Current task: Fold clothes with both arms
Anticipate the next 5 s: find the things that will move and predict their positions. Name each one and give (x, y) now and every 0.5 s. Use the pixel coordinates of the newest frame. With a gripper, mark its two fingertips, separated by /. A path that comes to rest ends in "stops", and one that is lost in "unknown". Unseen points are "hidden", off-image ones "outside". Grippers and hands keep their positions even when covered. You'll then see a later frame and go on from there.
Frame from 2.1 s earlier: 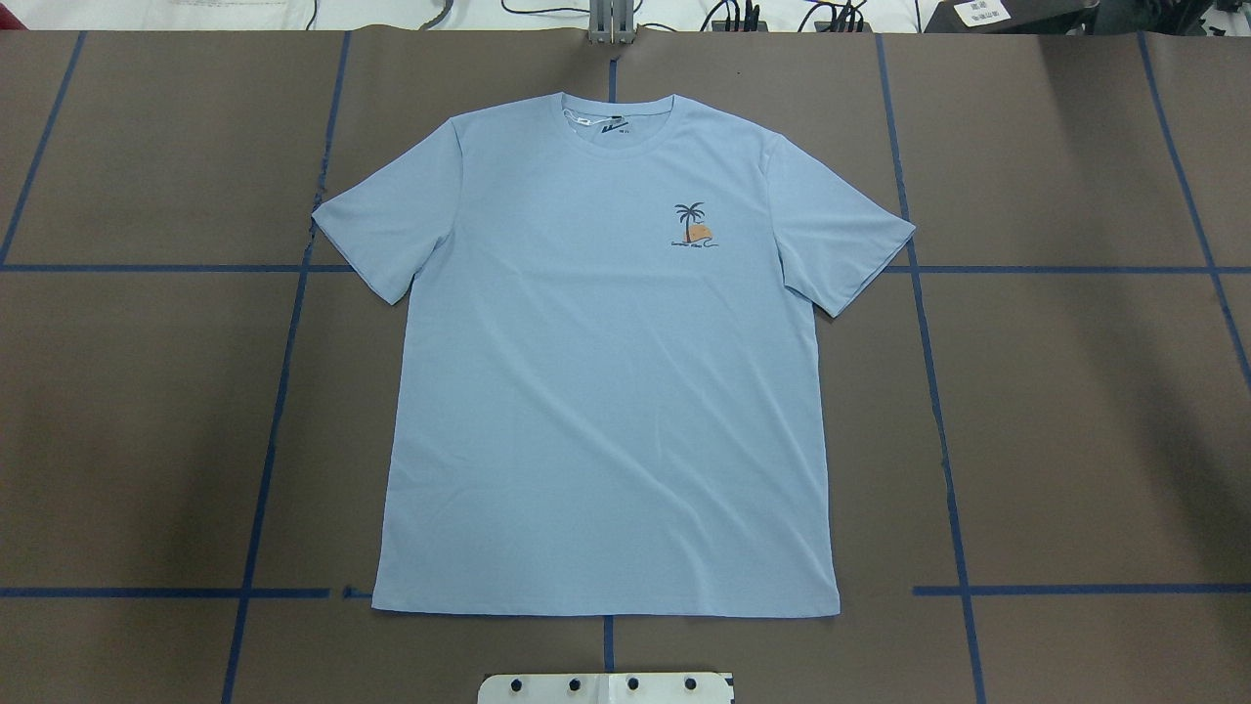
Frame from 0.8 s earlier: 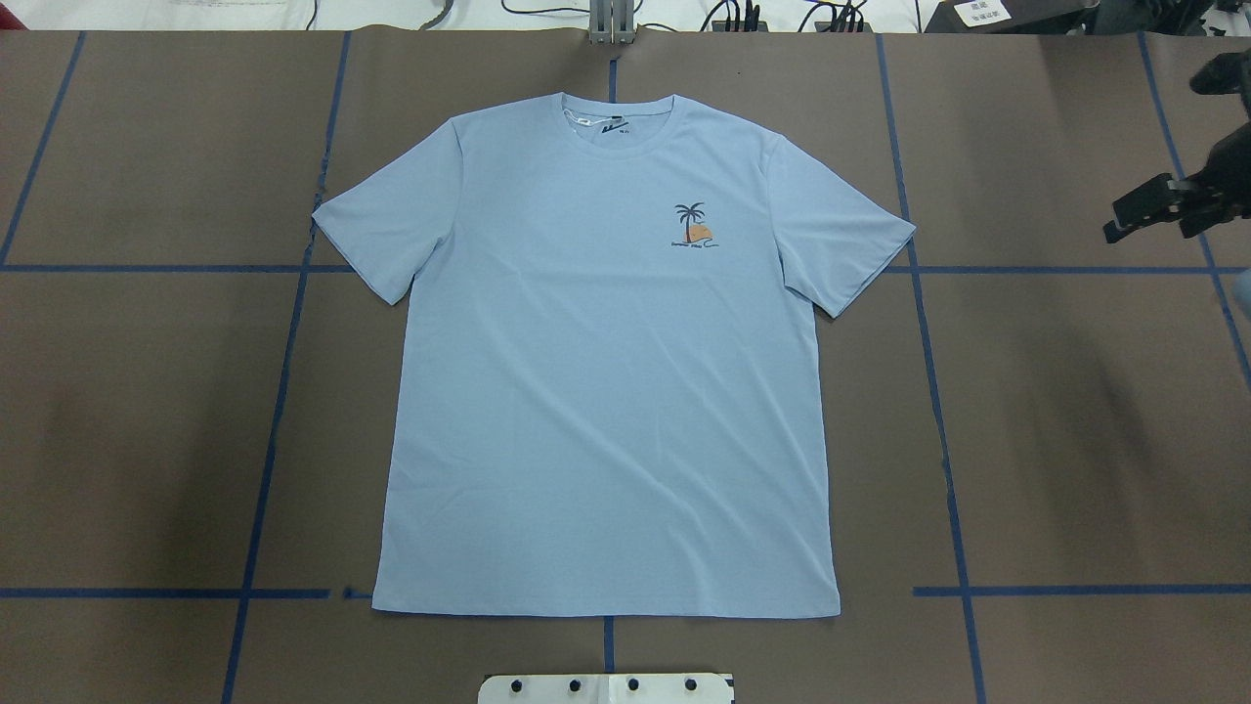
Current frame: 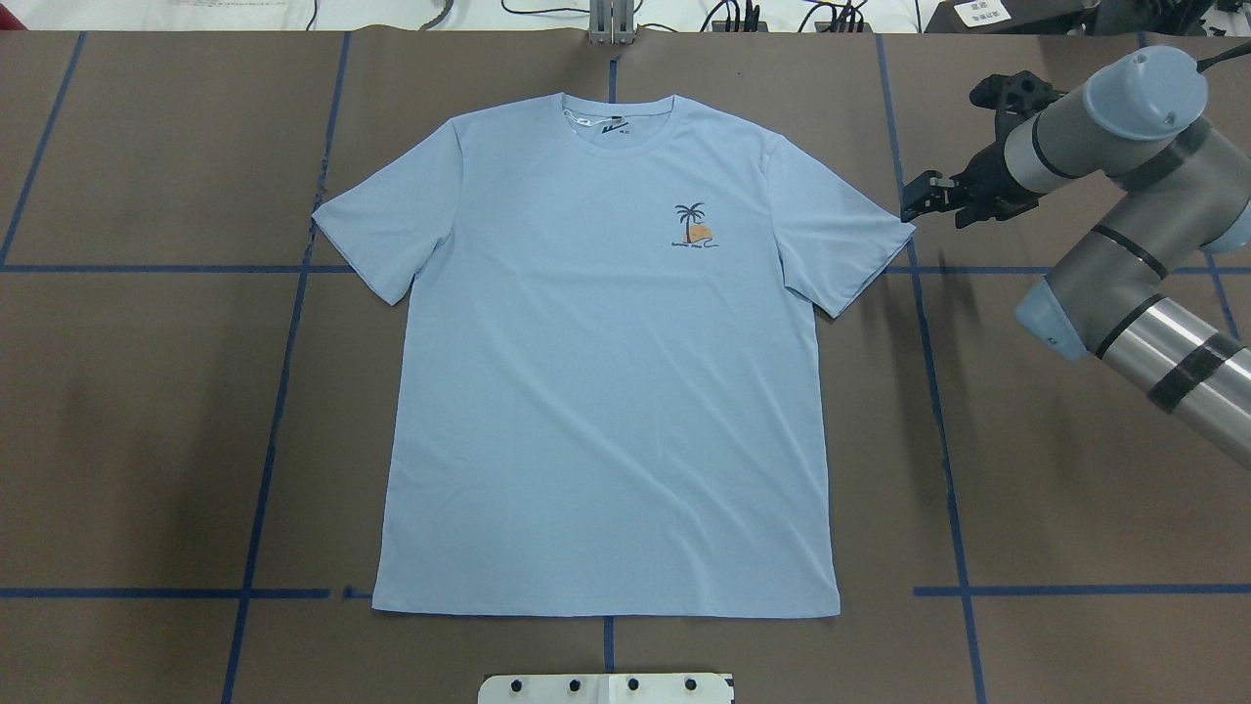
robot's left gripper: outside outside outside outside outside outside outside outside outside outside (92, 170)/(159, 174)
robot's right gripper: (902, 216)/(956, 221) (891, 228)/(923, 230) (889, 233)/(912, 234) (897, 222)/(921, 223) (906, 220)/(929, 220) (907, 224)/(913, 224) (902, 228)/(908, 228) (862, 210)/(862, 210) (725, 187)/(725, 187) (699, 175)/(709, 179) (675, 167)/(735, 188)

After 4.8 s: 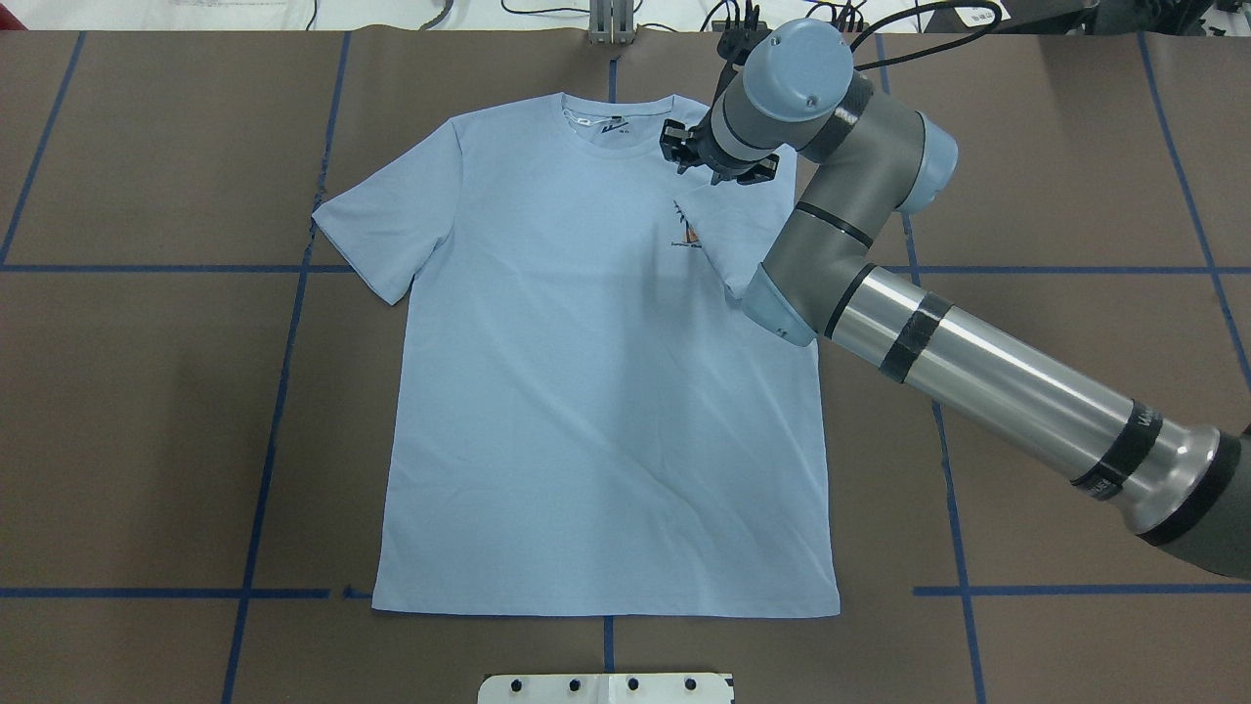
robot's left gripper: outside/(47, 198) (205, 139)/(269, 140) (263, 157)/(321, 161) (289, 159)/(343, 164) (297, 179)/(342, 183) (289, 194)/(329, 197) (304, 213)/(340, 217) (323, 215)/(328, 215) (360, 208)/(360, 208) (458, 218)/(458, 218) (486, 200)/(487, 200)
robot's right gripper: (676, 166)/(714, 179) (698, 175)/(765, 201) (732, 189)/(798, 214) (749, 202)/(815, 226) (793, 201)/(859, 223) (816, 188)/(883, 205) (823, 187)/(889, 205) (823, 188)/(890, 206) (831, 197)/(898, 215) (836, 203)/(902, 219) (832, 208)/(898, 225)

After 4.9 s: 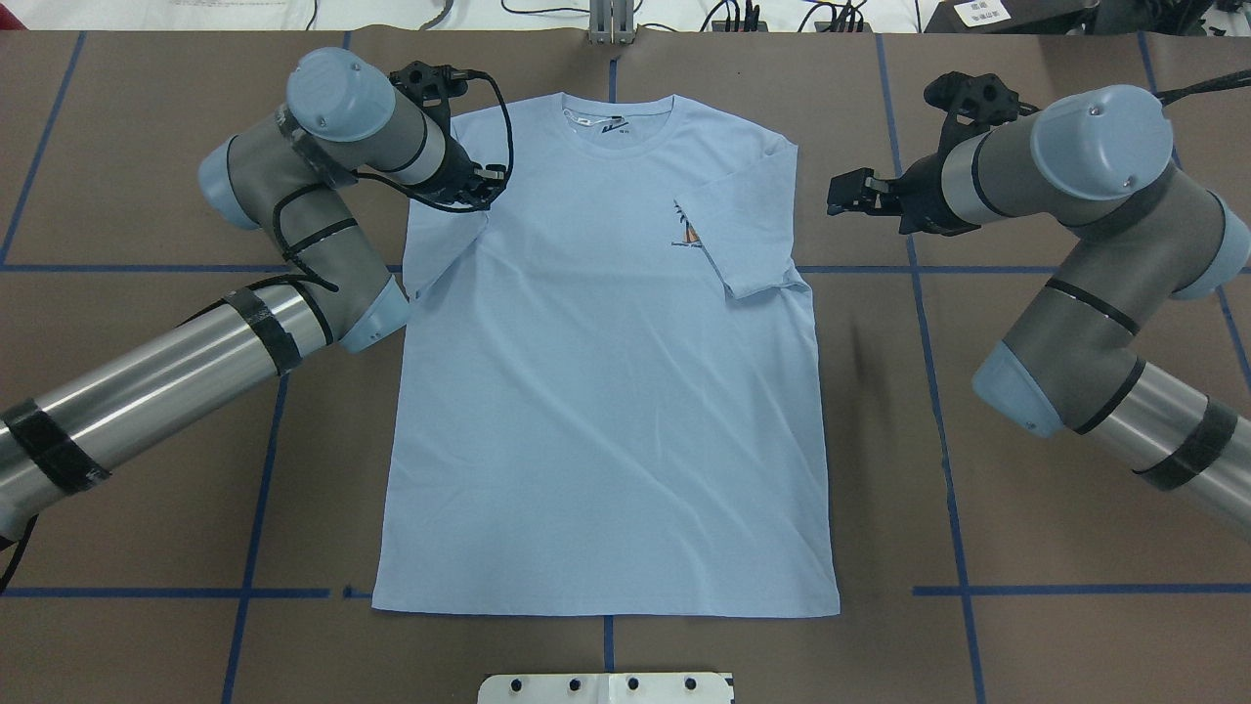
robot's left gripper: (484, 203)/(485, 203) (495, 206)/(499, 206) (469, 224)/(524, 217) (460, 277)/(519, 268) (441, 304)/(500, 291) (431, 342)/(494, 320) (442, 374)/(506, 353) (456, 385)/(517, 367) (465, 384)/(520, 367) (471, 384)/(528, 366) (466, 398)/(530, 373)
robot's right gripper: (832, 207)/(898, 224) (827, 208)/(893, 225) (783, 236)/(848, 256) (740, 319)/(804, 350) (744, 421)/(811, 461) (769, 497)/(836, 537) (768, 541)/(837, 580) (782, 559)/(848, 595) (802, 577)/(823, 589) (818, 584)/(824, 588) (812, 587)/(862, 613)

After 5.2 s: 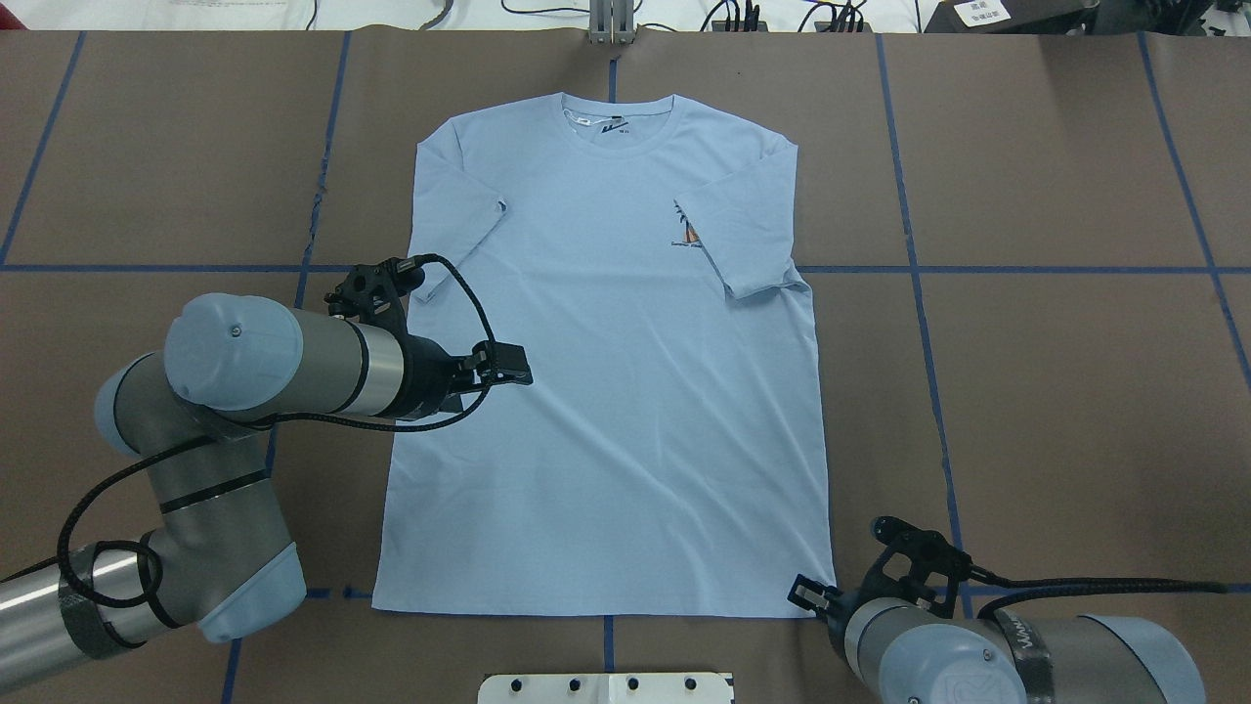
robot's left gripper: (464, 400)/(528, 374) (461, 400)/(526, 373) (462, 399)/(526, 371) (476, 481)/(536, 460) (368, 578)/(440, 560) (371, 621)/(446, 604) (370, 627)/(434, 612) (370, 615)/(426, 602) (370, 613)/(422, 600) (378, 612)/(415, 603) (404, 611)/(405, 611)
robot's right gripper: (814, 591)/(861, 616) (828, 603)/(839, 609) (827, 598)/(828, 599) stops

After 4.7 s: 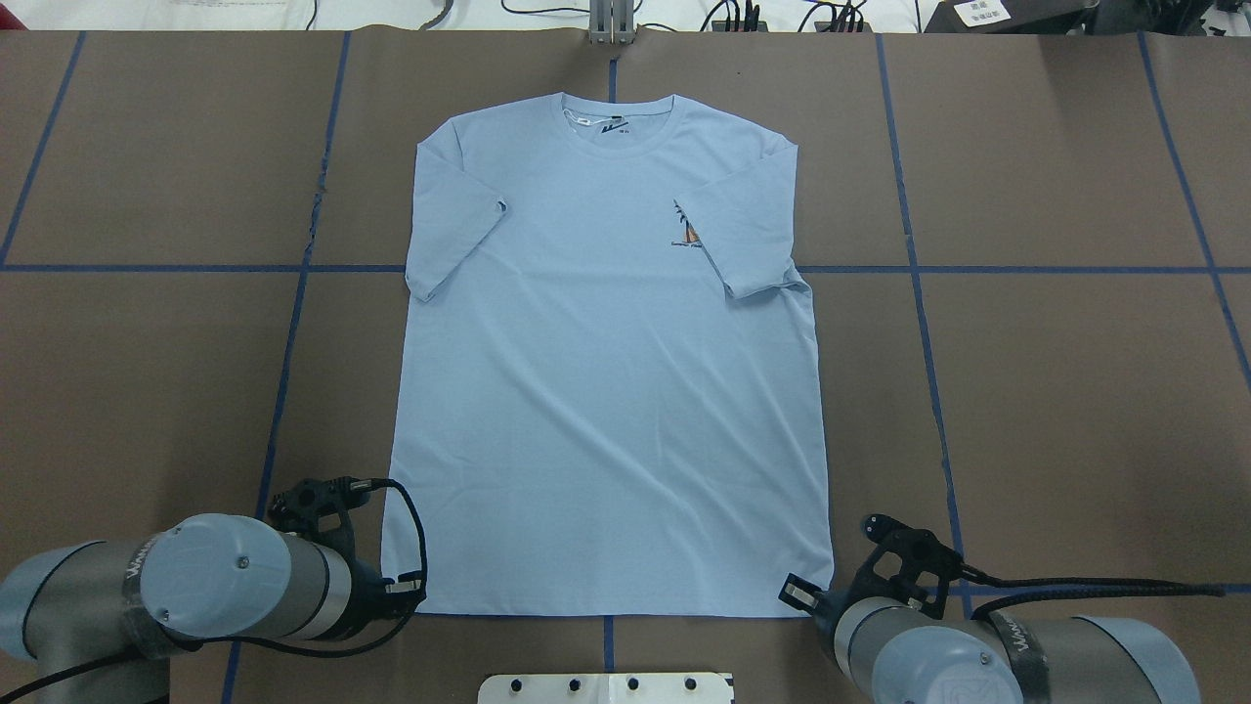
light blue t-shirt: (608, 364) (611, 380) (614, 395) (616, 383) (616, 346) (612, 308) (610, 274) (610, 257) stops
robot's left gripper: (392, 610)/(405, 606) (407, 611)/(407, 611) (408, 628)/(409, 628) (406, 632)/(407, 632) (435, 483)/(436, 483) (435, 323)/(435, 322) (412, 204)/(413, 204) (411, 167)/(411, 167) (415, 163)/(416, 163) stops
robot's right gripper: (821, 600)/(823, 600) (822, 598)/(823, 599) (840, 634)/(842, 635) (851, 616)/(852, 617) (827, 467)/(829, 467) (803, 315)/(804, 316) (804, 202)/(806, 203) (806, 171)/(807, 172) (806, 172)/(807, 172) (801, 168)/(803, 168) (805, 157)/(806, 158)

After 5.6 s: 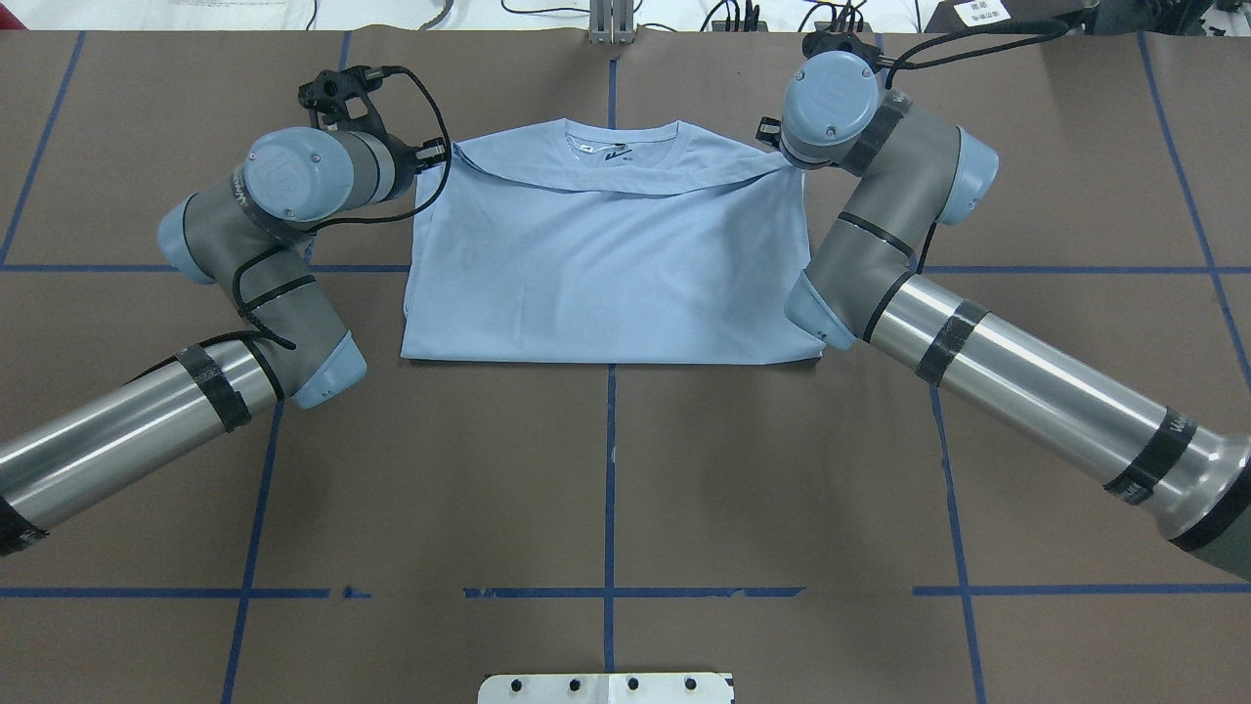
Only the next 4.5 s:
light blue t-shirt: (610, 248) (610, 248) (610, 248) (610, 248) (610, 248) (610, 248) (643, 292) (699, 399) (727, 478) (735, 499)
robot's left gripper: (417, 163)/(426, 160) (419, 159)/(434, 154) (429, 157)/(447, 151) (431, 158)/(450, 151) (434, 158)/(453, 151) (431, 160)/(451, 154) (437, 165)/(456, 158) (451, 191)/(466, 186) (466, 210)/(494, 200) (456, 284)/(487, 266)
robot's right gripper: (802, 154)/(805, 155) (792, 159)/(816, 166) (802, 249)/(836, 268) (799, 300)/(832, 328) (802, 328)/(832, 352) (812, 342)/(815, 344) (834, 398)/(835, 399) (852, 588)/(854, 590) outside (822, 605)/(879, 639)

